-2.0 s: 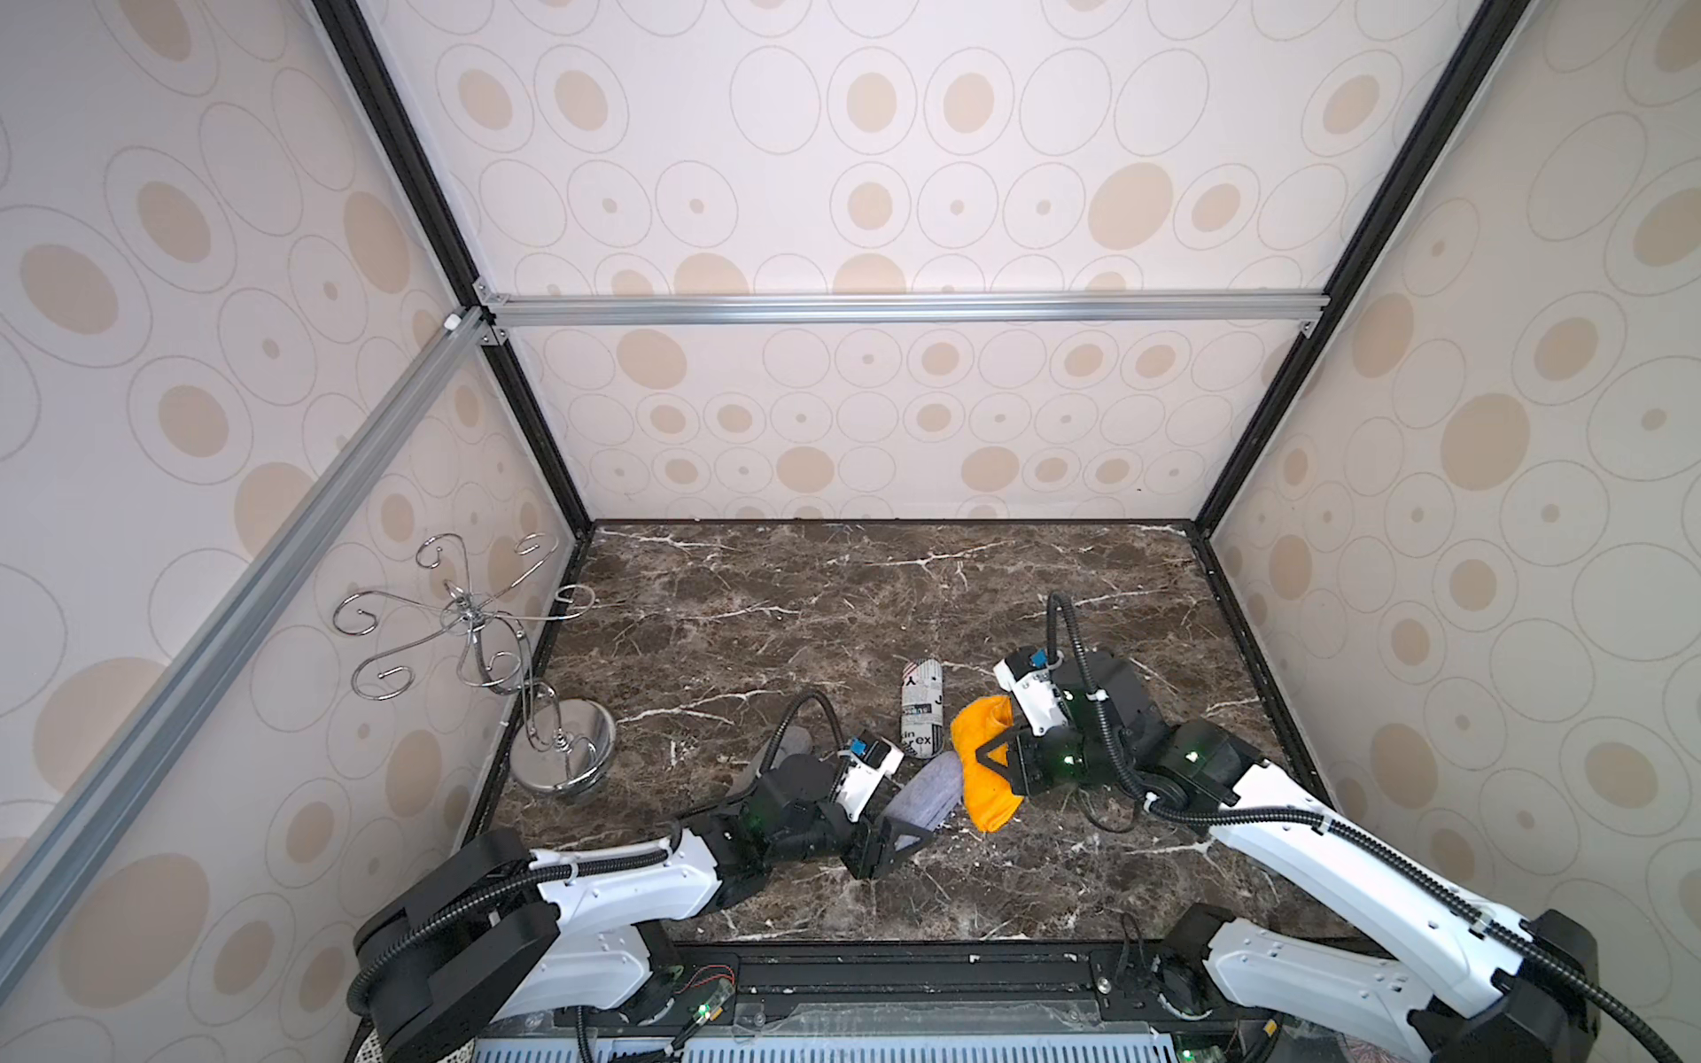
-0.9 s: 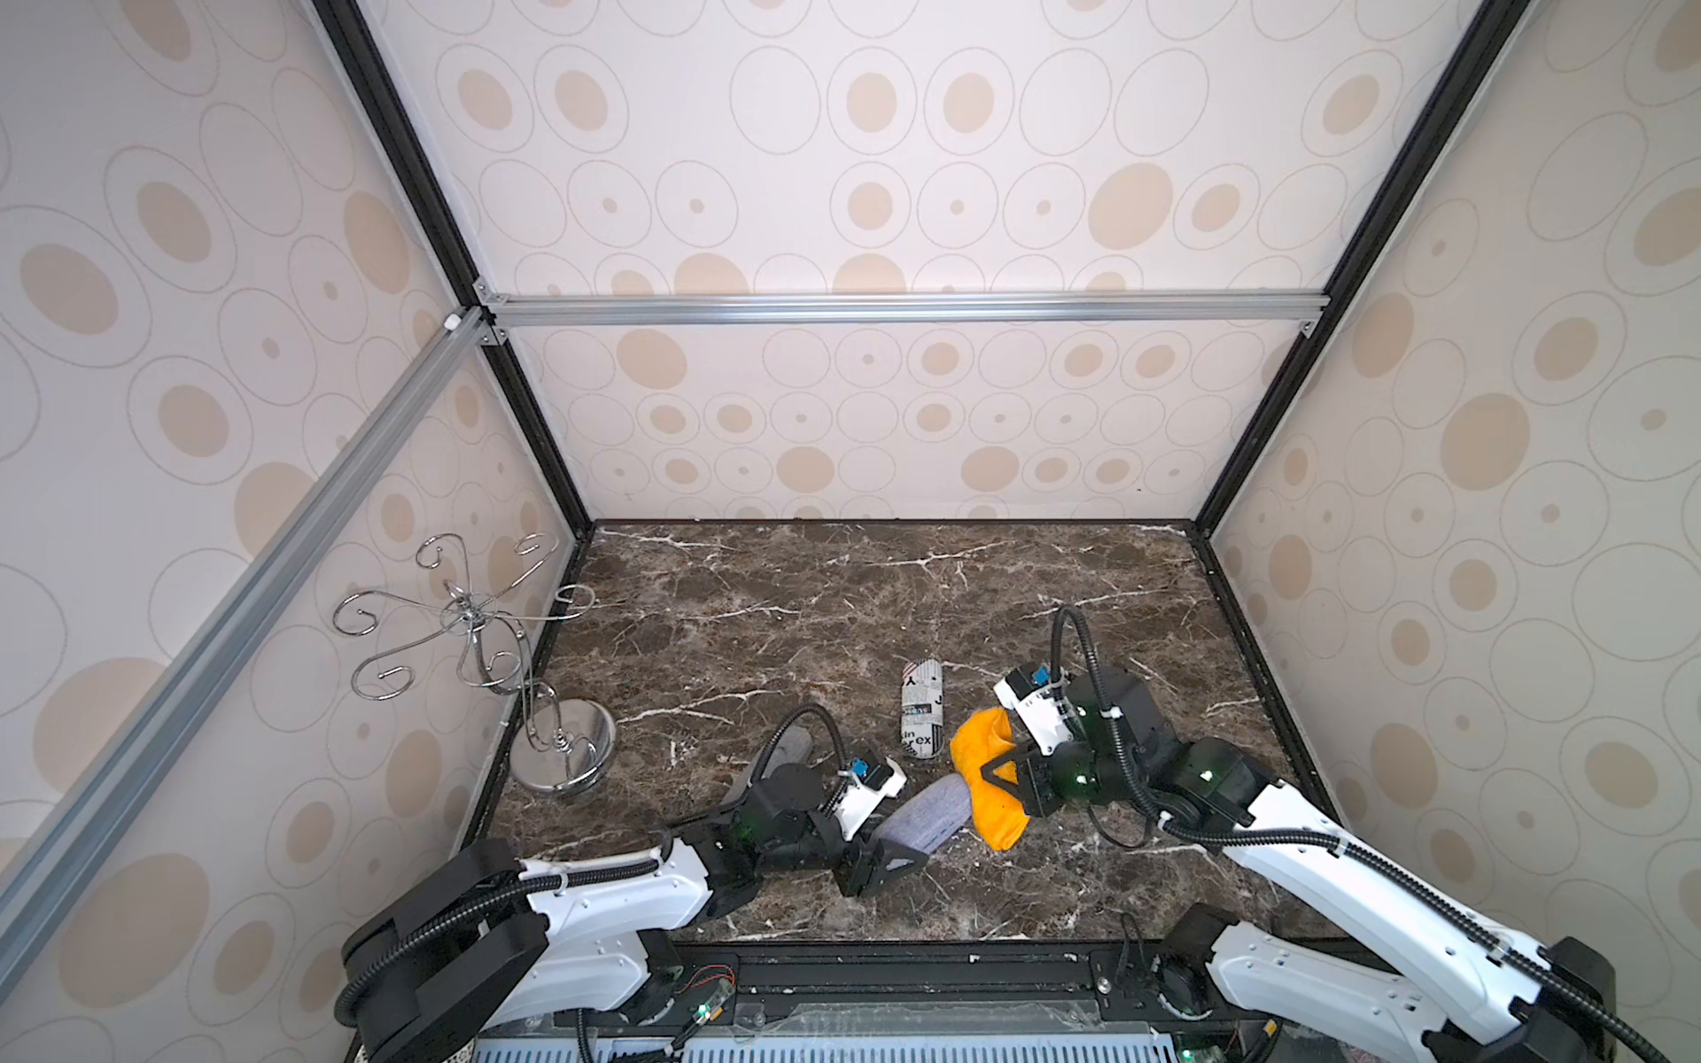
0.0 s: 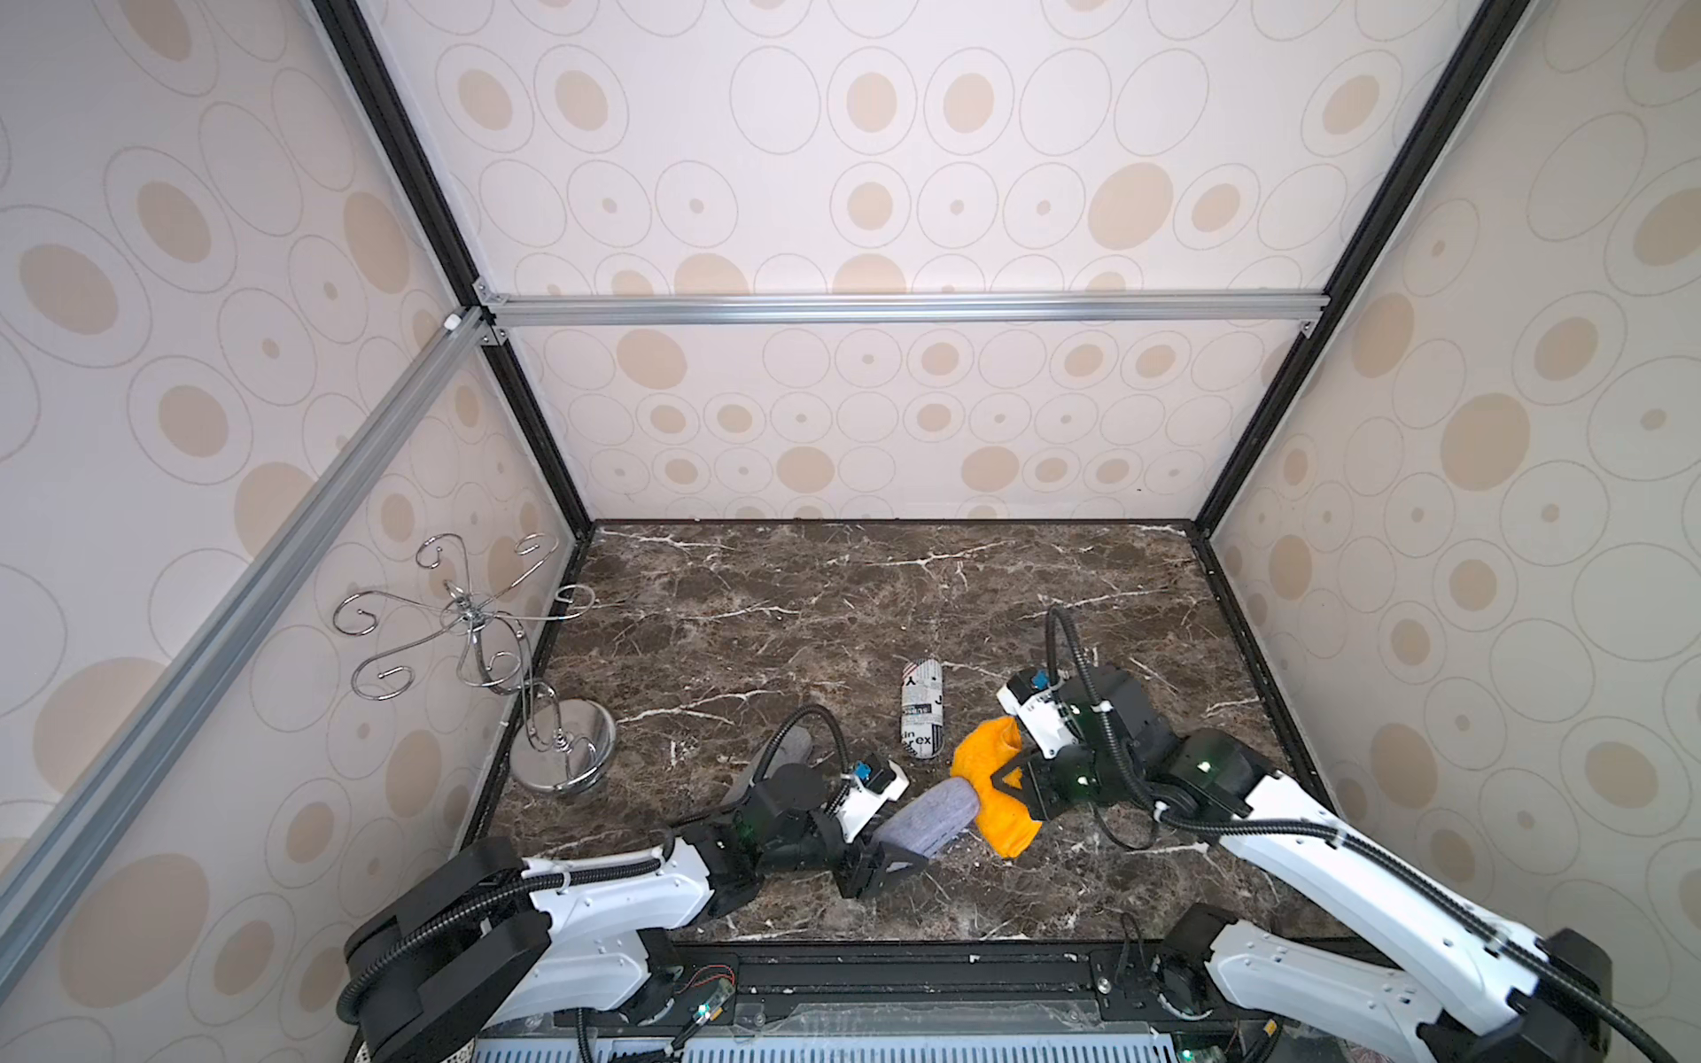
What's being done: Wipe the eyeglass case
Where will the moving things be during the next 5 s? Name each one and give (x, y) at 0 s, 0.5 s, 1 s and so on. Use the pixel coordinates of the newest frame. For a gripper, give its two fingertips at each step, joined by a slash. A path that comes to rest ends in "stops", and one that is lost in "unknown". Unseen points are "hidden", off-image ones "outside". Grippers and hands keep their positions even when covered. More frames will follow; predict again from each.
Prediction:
lavender eyeglass case: (922, 824) (922, 824) (941, 829) (960, 845) (968, 847) (975, 847) (975, 846) (976, 843) (975, 841) (968, 843) (961, 845)
orange cloth: (999, 784) (1002, 784) (999, 755) (991, 765) (974, 771) (958, 776) (949, 778) (968, 770) (1001, 759) (993, 765) (985, 770)
left gripper: (928, 861)/(906, 819) (928, 858)/(906, 819) (941, 864)/(922, 819) (960, 872)/(938, 829) (968, 873)/(949, 831) (975, 874)/(957, 831) (975, 873)/(957, 830) (975, 871)/(957, 828) (973, 869)/(954, 827) (968, 870)/(947, 828) (963, 871)/(940, 829)
right gripper: (991, 779)/(999, 768) (994, 779)/(1002, 768) (994, 747)/(1002, 741) (983, 768)/(989, 757) (967, 775)/(973, 765) (952, 781)/(958, 771) (944, 781)/(951, 771) (966, 773)/(973, 762) (1005, 762)/(1011, 751) (1000, 767)/(1005, 757) (995, 772)/(1000, 762)

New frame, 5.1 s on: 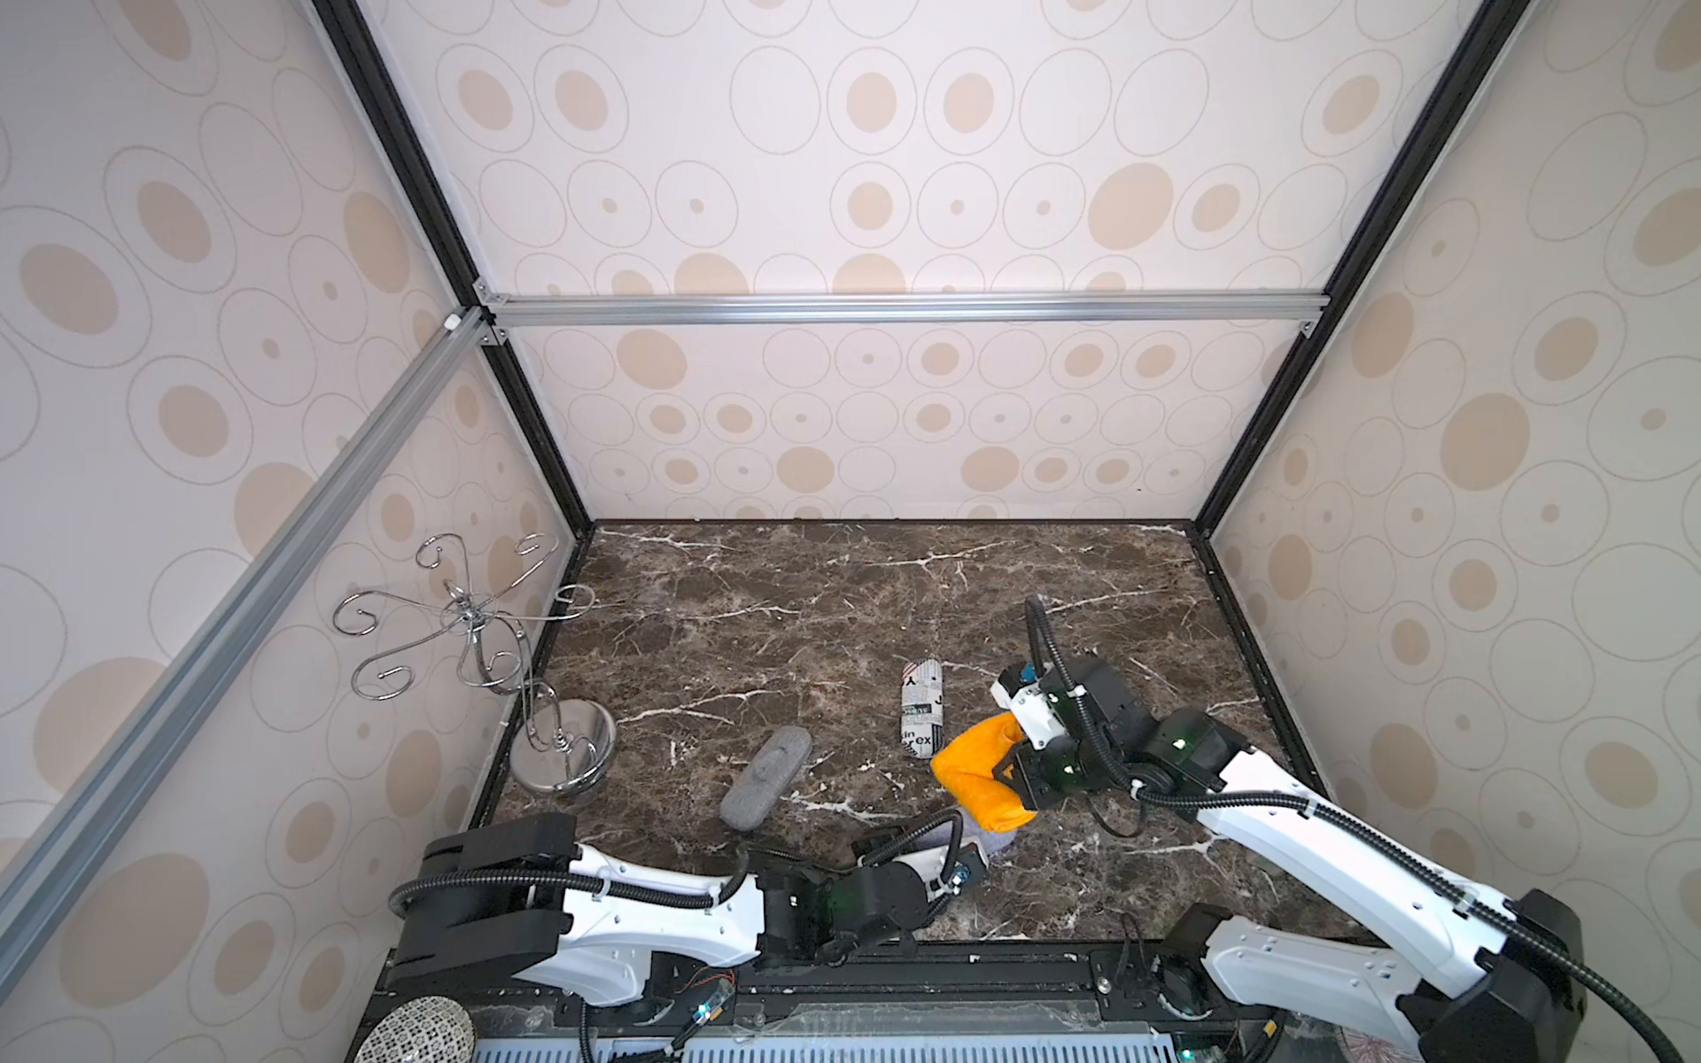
lavender eyeglass case: (960, 845) (960, 839) (955, 829) (932, 801) (915, 774) (917, 749) (917, 731) (917, 741) (919, 739) (920, 756) (879, 733)
orange cloth: (983, 771) (970, 765) (964, 760) (983, 762) (995, 766) (970, 789) (941, 807) (959, 770) (933, 808) (974, 767) (1006, 759)
left gripper: (962, 872)/(938, 829) (964, 866)/(938, 825) (961, 856)/(934, 817) (942, 831)/(914, 794) (928, 804)/(899, 772) (929, 769)/(905, 752) (926, 744)/(912, 731) (933, 755)/(915, 741) (935, 755)/(917, 741) (931, 776)/(913, 756) (892, 751)/(865, 737)
right gripper: (994, 773)/(999, 763) (979, 766)/(986, 755) (971, 760)/(979, 750) (991, 762)/(998, 751) (1002, 765)/(1008, 755) (973, 783)/(981, 772) (948, 799)/(956, 789) (962, 759)/(970, 751) (933, 795)/(944, 787) (974, 760)/(983, 752) (1010, 757)/(1018, 749)

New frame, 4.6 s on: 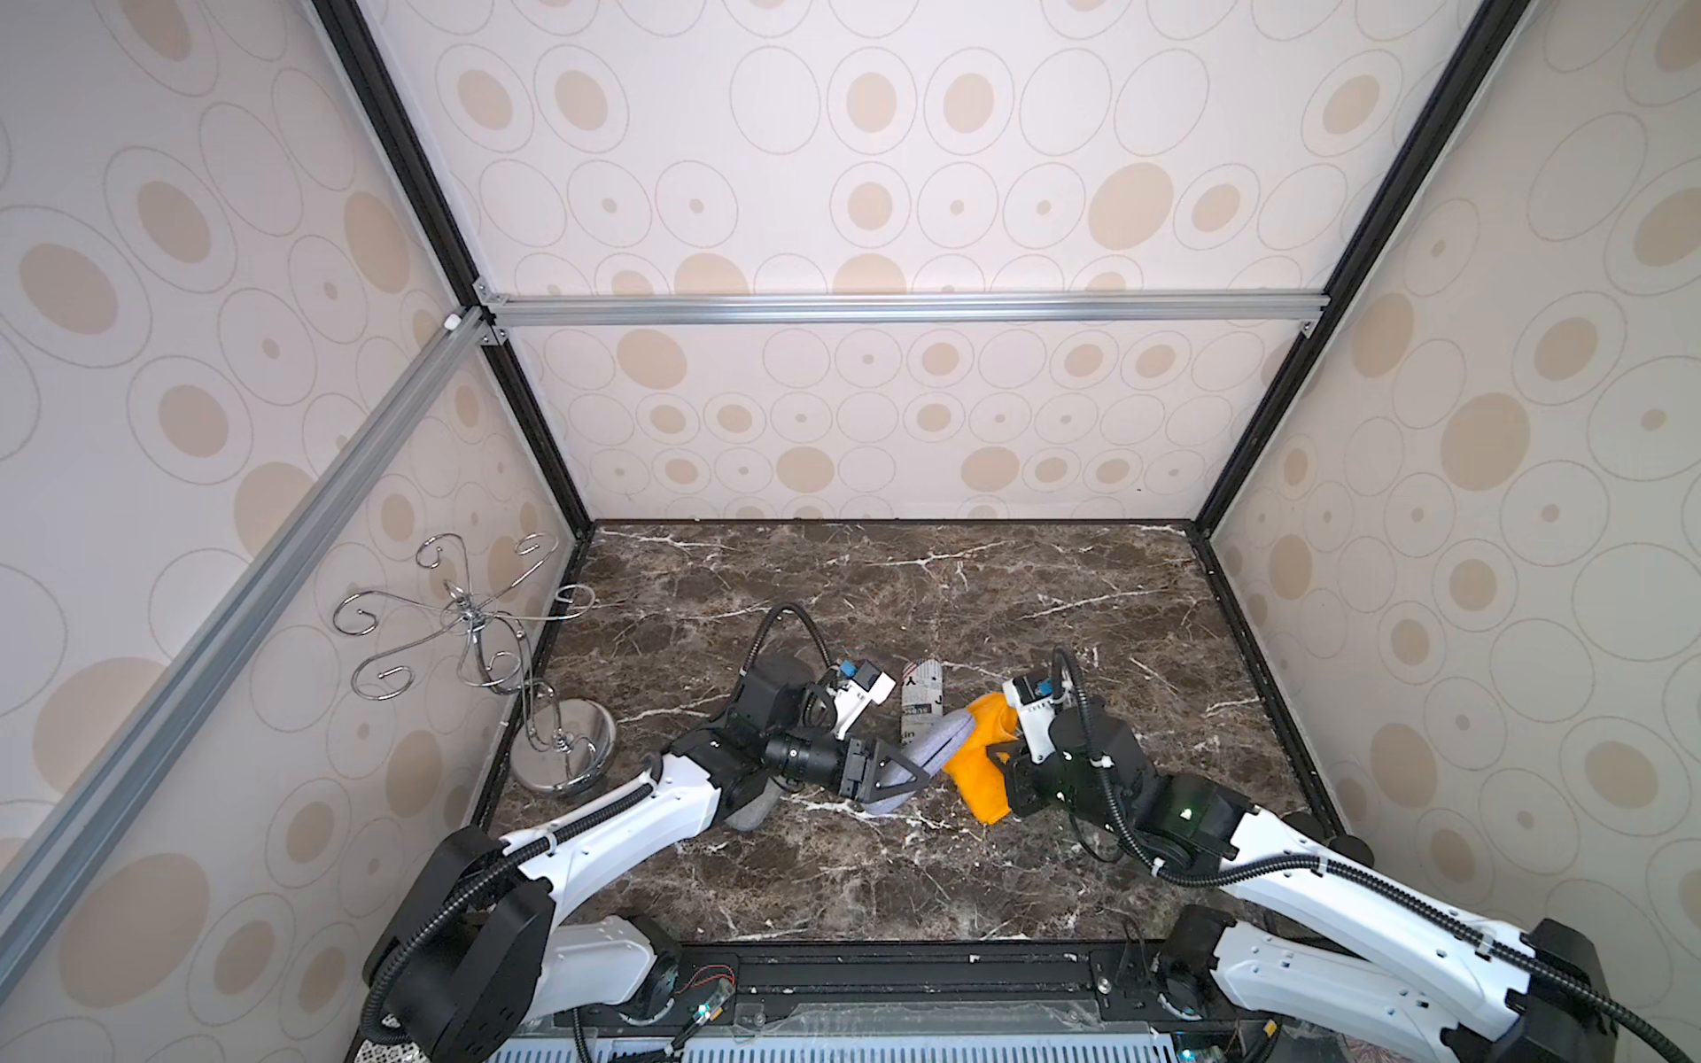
lavender eyeglass case: (920, 760) (868, 726) (853, 704) stops
gray eyeglass case: (765, 776) (765, 776) (765, 776) (765, 776) (765, 776) (765, 776) (765, 776) hidden hidden (775, 767) (819, 759)
orange cloth: (986, 755) (1011, 760) (1018, 768) (1015, 775) (1015, 778) (1015, 784) (1010, 784) (1002, 784) (996, 788) (991, 791) (988, 775)
left gripper: (930, 781)/(912, 760) (883, 743)/(853, 732) (872, 716)/(835, 706) (885, 707)/(843, 689) (898, 714)/(849, 684) (901, 712)/(850, 678) (854, 723)/(807, 703) (811, 771)/(752, 752) (802, 779)/(749, 765) (798, 786)/(751, 775) (834, 786)/(795, 768)
right gripper: (986, 749)/(994, 741) (1016, 759)/(1024, 751) (1026, 767)/(1034, 759) (1024, 772)/(1032, 764) (1026, 775)/(1034, 767) (1026, 779)/(1034, 771) (1020, 779)/(1027, 771) (1010, 781)/(1018, 773) (1006, 783)/(1014, 775) (1002, 783)/(1010, 775) (996, 770)/(1004, 762)

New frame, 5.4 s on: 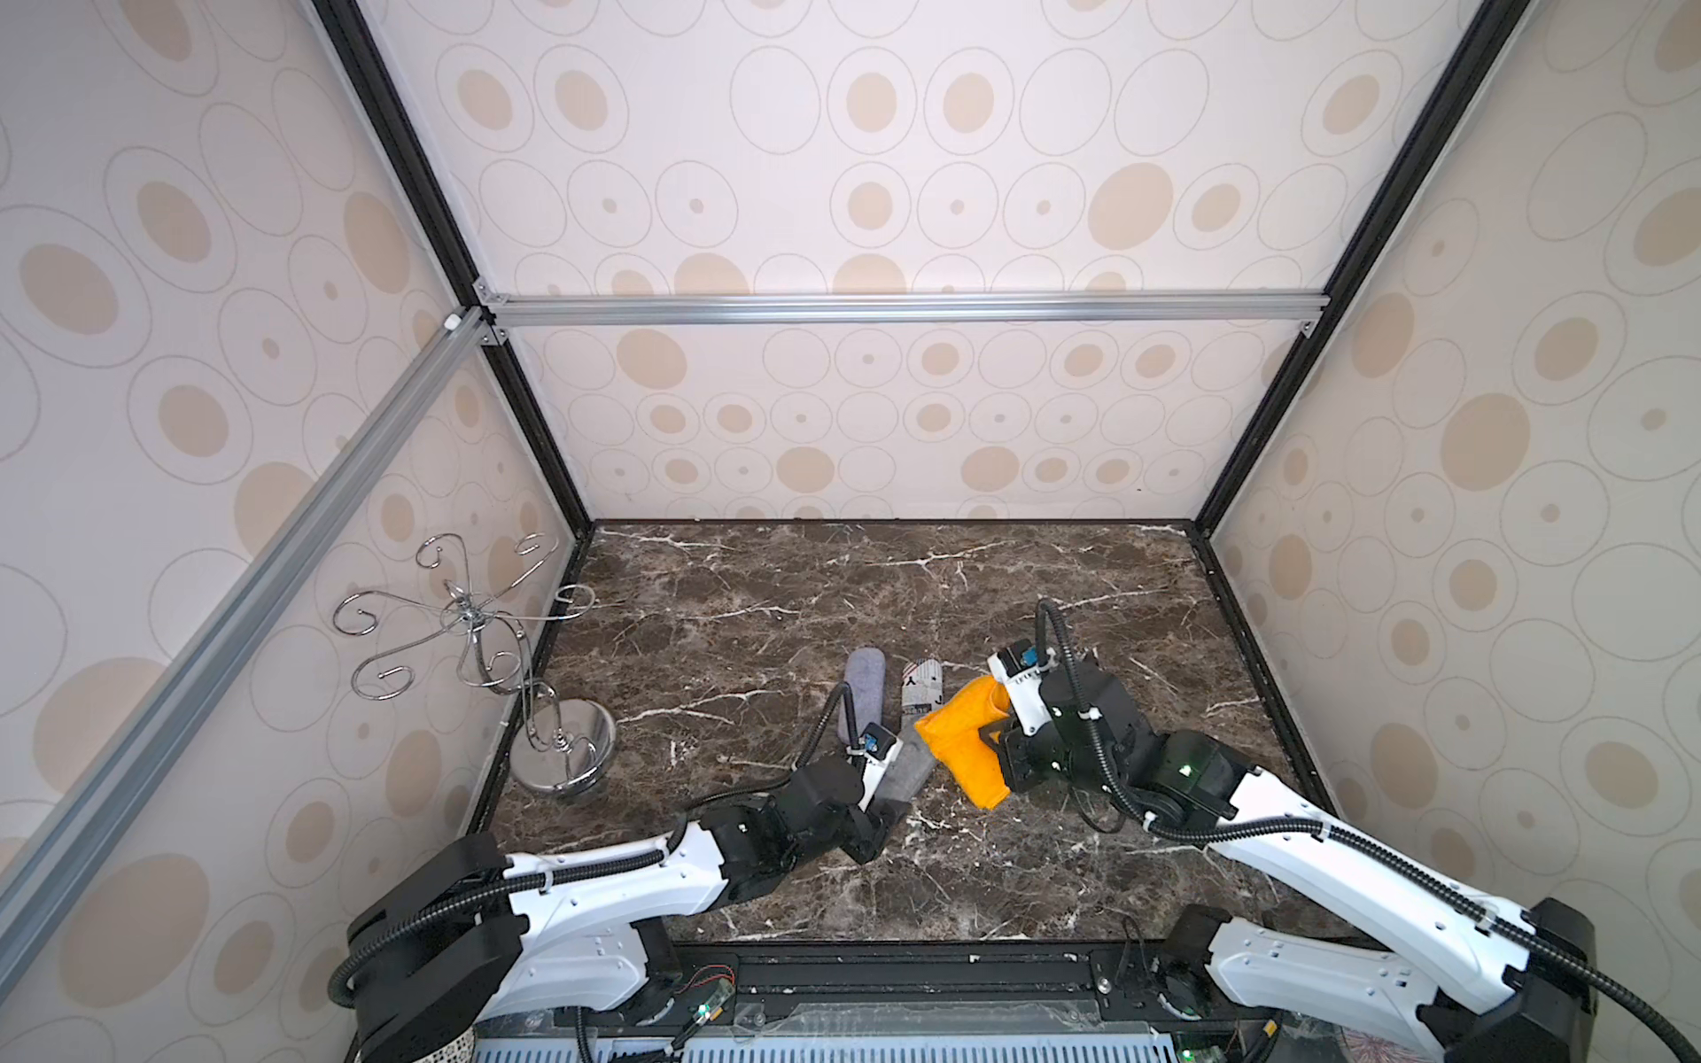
gray eyeglass case: (901, 768) (915, 784) (922, 793) (924, 800) (932, 800) (924, 780) (921, 777) (920, 779) (920, 781) (923, 775) (929, 761)
orange cloth: (970, 736) (959, 752) (964, 748) (962, 755) (1000, 740) (1026, 768) (984, 802) (957, 829) (964, 829) (992, 794) (1004, 781)
left gripper: (912, 797)/(880, 771) (924, 814)/(894, 783) (930, 822)/(901, 790) (931, 827)/(902, 795) (937, 829)/(908, 795) (927, 811)/(902, 777) (922, 809)/(900, 774) (918, 811)/(898, 777) (921, 813)/(898, 778) (929, 806)/(905, 773) (936, 786)/(914, 760)
right gripper: (978, 731)/(986, 725) (962, 749)/(970, 740) (969, 745)/(977, 737) (968, 750)/(976, 742) (1011, 739)/(1019, 731) (1037, 761)/(1045, 753) (985, 789)/(992, 781) (949, 813)/(957, 805) (957, 813)/(964, 805) (991, 782)/(999, 774) (1010, 771)/(1018, 763)

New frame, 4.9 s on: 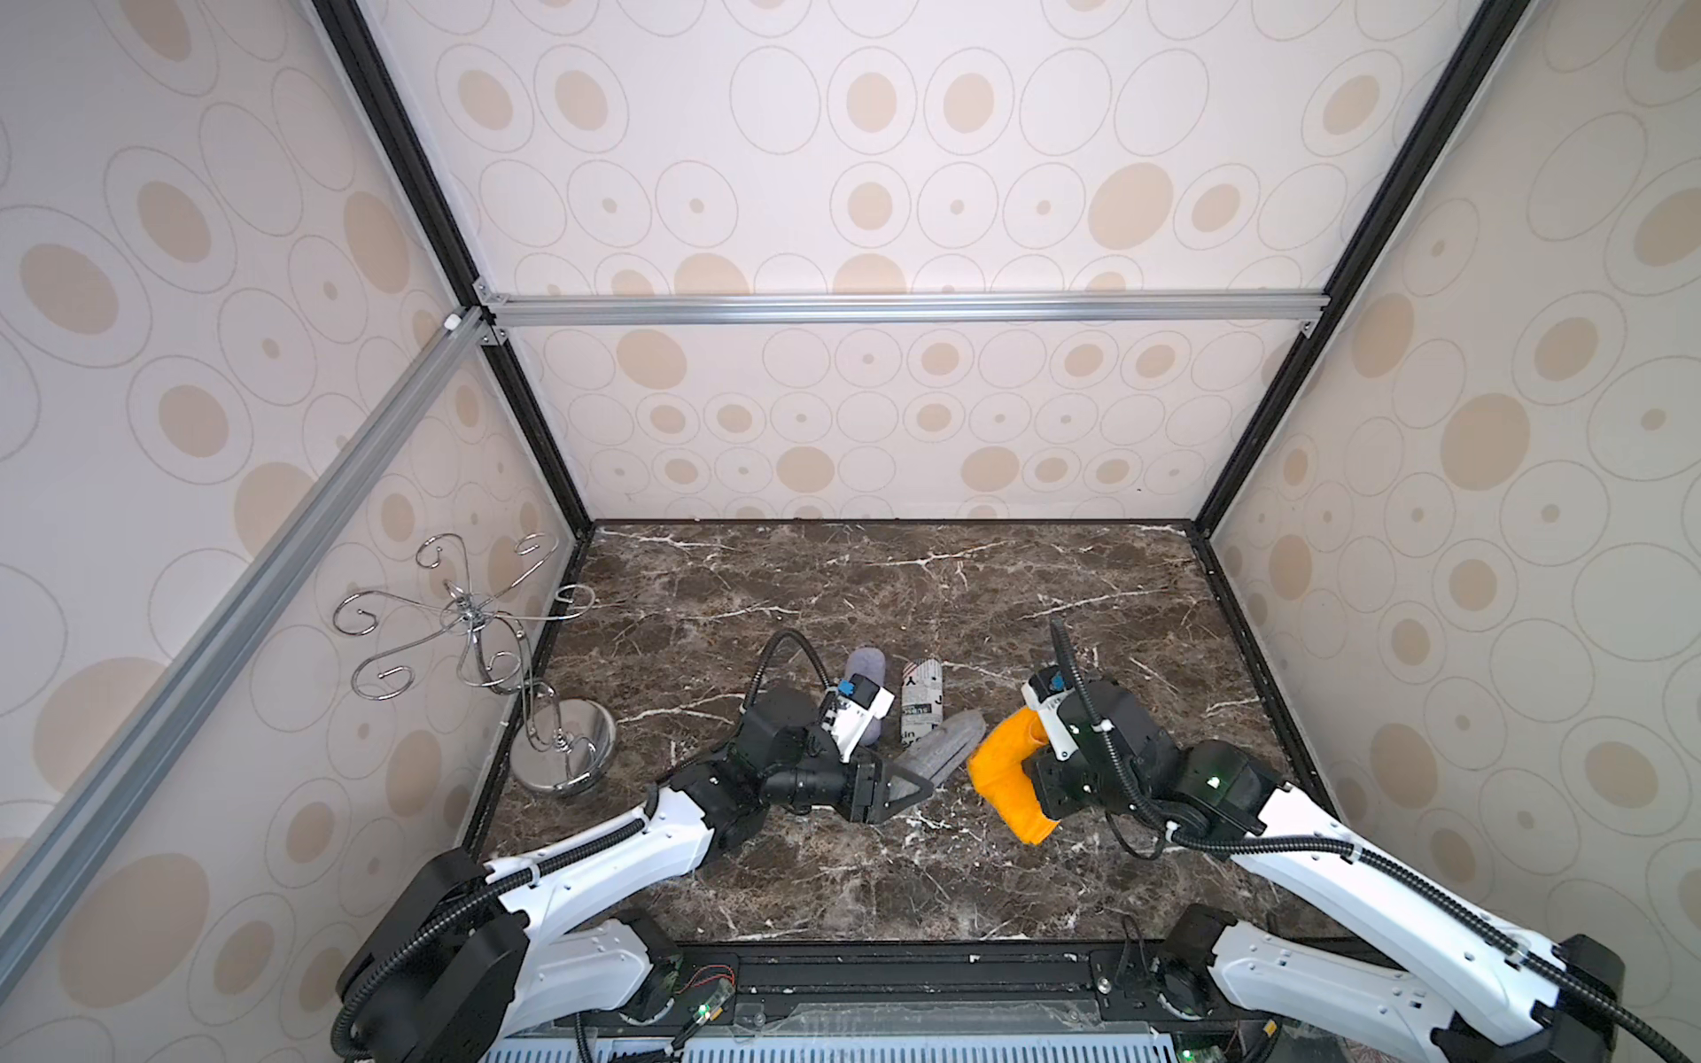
gray eyeglass case: (928, 760) (936, 763) (945, 761) (947, 760) (944, 764) (946, 785) (948, 809) (949, 815) (957, 826) (965, 839) (970, 848)
orange cloth: (1015, 771) (960, 824) (1005, 778) (967, 820) (1002, 781) (1029, 746) (1012, 759) (1014, 769) (1011, 772) (992, 774) (970, 776)
left gripper: (933, 787)/(912, 760) (946, 781)/(925, 760) (948, 785)/(929, 762) (947, 787)/(930, 763) (944, 790)/(927, 764) (941, 816)/(927, 785) (946, 841)/(928, 806) (950, 846)/(926, 810) (956, 858)/(933, 819) (963, 871)/(942, 829) (970, 874)/(949, 834)
right gripper: (1023, 763)/(1031, 755) (957, 803)/(965, 795) (1004, 766)/(1012, 759) (967, 804)/(975, 796) (1002, 770)/(1010, 762) (1033, 738)/(1041, 732) (1014, 752)/(1022, 745) (1011, 766)/(1019, 758) (1007, 769)/(1015, 761) (989, 775)/(997, 766) (967, 787)/(975, 776)

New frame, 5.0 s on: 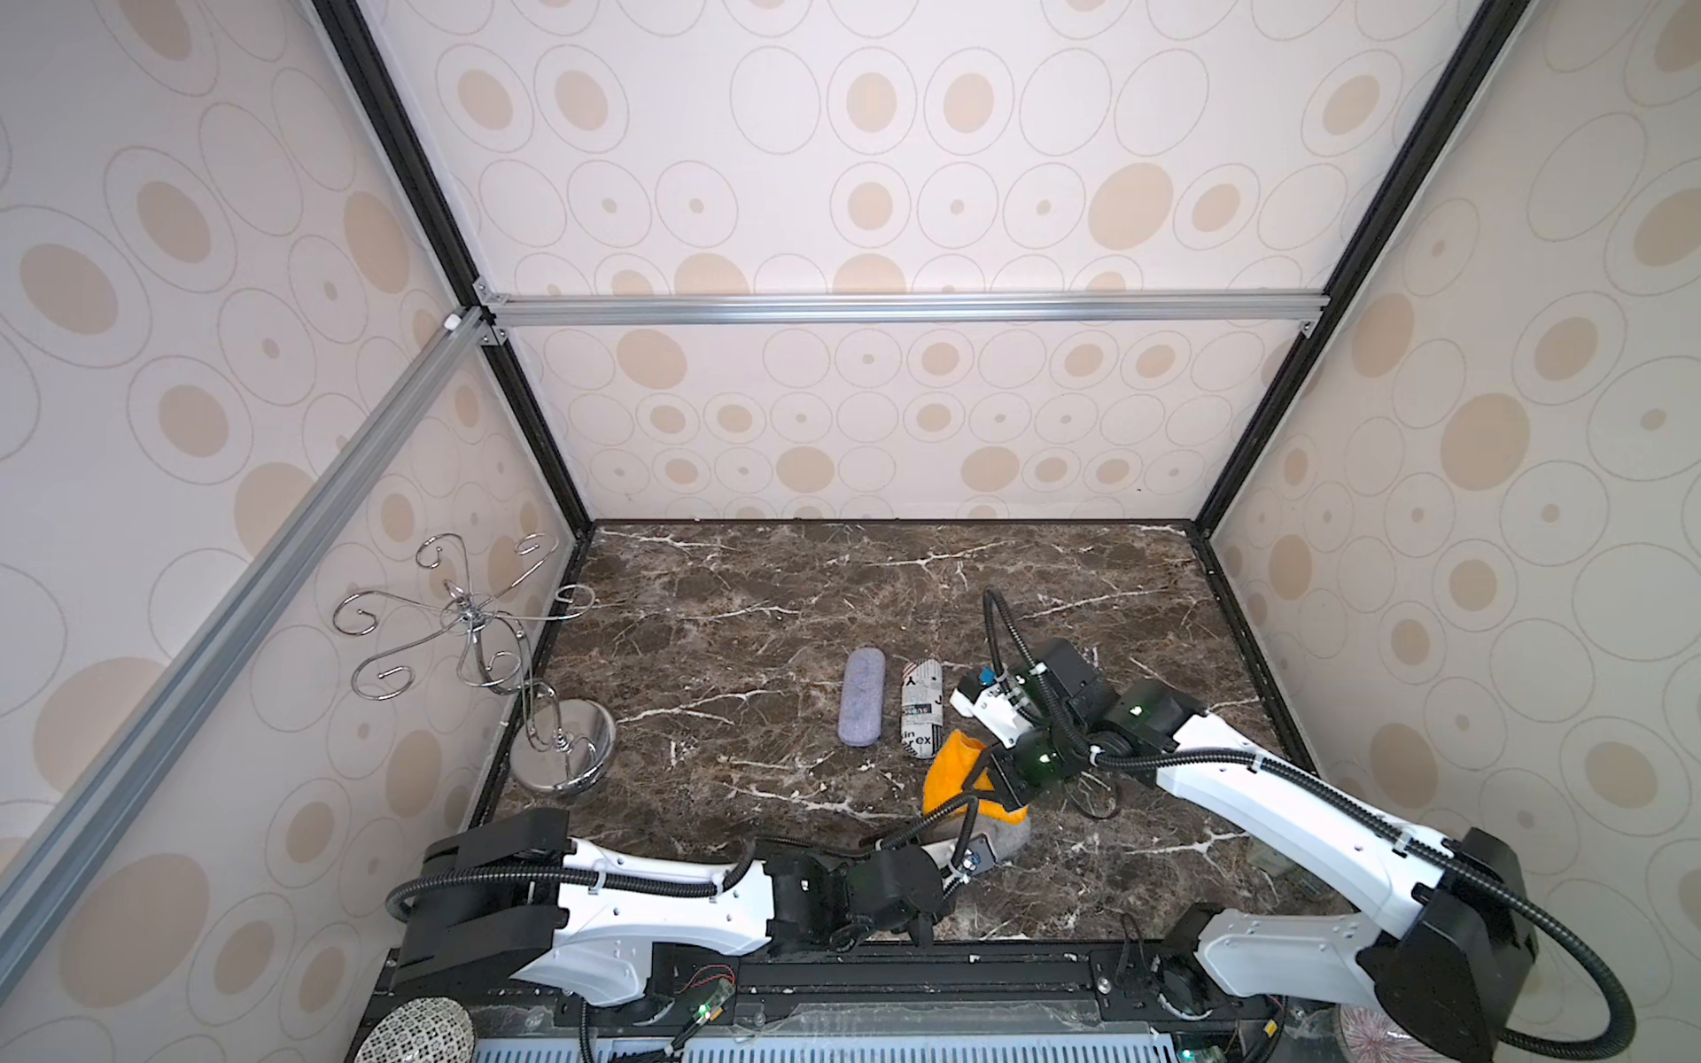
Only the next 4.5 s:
gray eyeglass case: (970, 848) (973, 845) (967, 842) (967, 840) (898, 800) (821, 792) (799, 790) (815, 793) (831, 797) (830, 789)
orange cloth: (970, 776) (952, 771) (973, 768) (949, 768) (1010, 787) (997, 794) stops
left gripper: (970, 874)/(949, 834) (970, 874)/(949, 832) (967, 872)/(944, 832) (967, 869)/(944, 829) (912, 821)/(872, 803) (840, 810)/(796, 803) (820, 805)/(775, 800) (837, 806)/(792, 800) (855, 808)/(810, 800) (854, 802)/(809, 789)
right gripper: (967, 787)/(975, 776) (944, 779)/(952, 771) (965, 776)/(973, 765) (944, 776)/(952, 765) (1013, 781)/(1021, 773) (999, 793)/(1007, 783) stops

